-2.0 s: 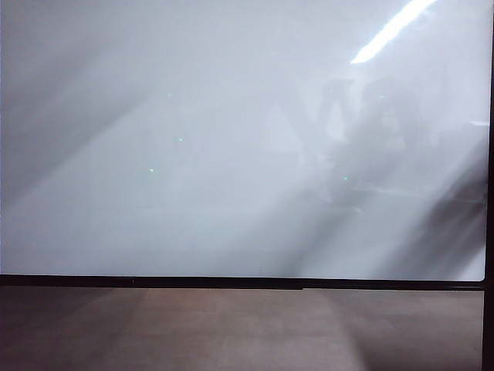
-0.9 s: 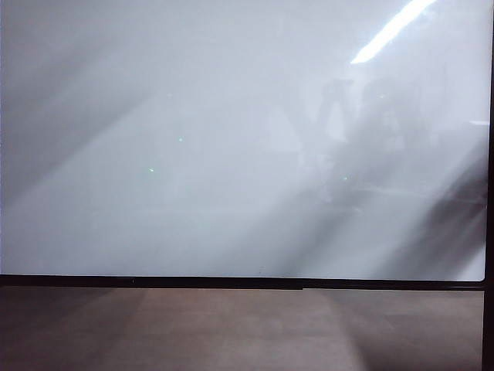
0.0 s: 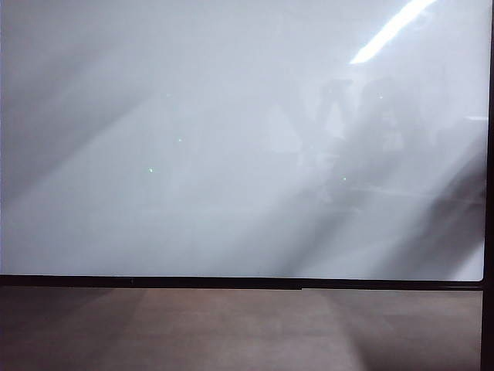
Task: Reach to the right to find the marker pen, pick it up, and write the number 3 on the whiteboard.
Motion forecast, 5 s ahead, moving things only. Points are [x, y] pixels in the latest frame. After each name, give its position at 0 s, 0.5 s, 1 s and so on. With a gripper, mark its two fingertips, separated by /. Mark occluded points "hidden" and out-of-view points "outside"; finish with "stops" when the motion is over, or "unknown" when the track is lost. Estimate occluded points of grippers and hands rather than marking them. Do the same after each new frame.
marker pen: hidden hidden hidden hidden hidden hidden hidden [268, 17] [276, 28] [277, 36] [274, 25]
right gripper: outside outside outside outside outside outside outside [294, 14]/[275, 5] [297, 24]/[279, 17] [296, 32]/[280, 26] [292, 24]/[276, 17]

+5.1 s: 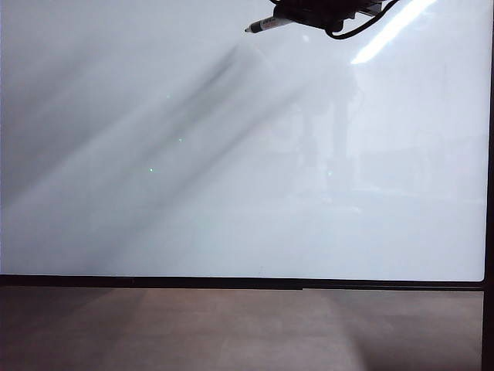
marker pen: [273, 22] [271, 27] [277, 35] [271, 35] [275, 37] [282, 34] [286, 40] [287, 48] [286, 40] [274, 52] [272, 55]
right gripper: [291, 21]/[276, 14] [287, 27]/[273, 20] [289, 36]/[278, 28] [282, 38]/[273, 29] [285, 39]/[277, 31] [292, 37]/[284, 29] [294, 43]/[287, 34] [294, 51]/[288, 42] [295, 41]/[289, 34] [283, 54]/[275, 46] [282, 57]/[273, 49]

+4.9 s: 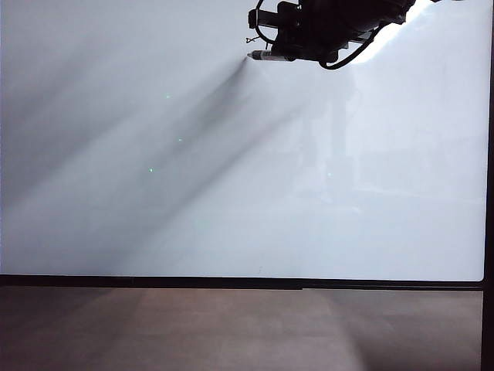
marker pen: [272, 56] [273, 54] [276, 54] [282, 55] [285, 55] [287, 58] [289, 68] [281, 71] [274, 68] [275, 73] [277, 76]
right gripper: [282, 57]/[273, 49] [283, 56]/[274, 48] [285, 57]/[277, 48] [289, 57]/[282, 49] [291, 57]/[284, 49] [293, 60]/[287, 52] [293, 70]/[288, 62] [288, 72]/[281, 64] [283, 68]/[275, 61] [283, 74]/[275, 67] [284, 78]/[277, 70]

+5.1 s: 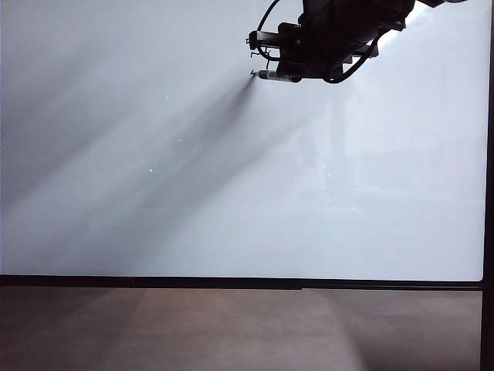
marker pen: [278, 77] [284, 75] [288, 75] hidden hidden hidden hidden hidden [492, 60] hidden hidden
left gripper: outside outside outside outside outside outside outside outside outside [35, 50]/[33, 59] [37, 75]/[36, 83]

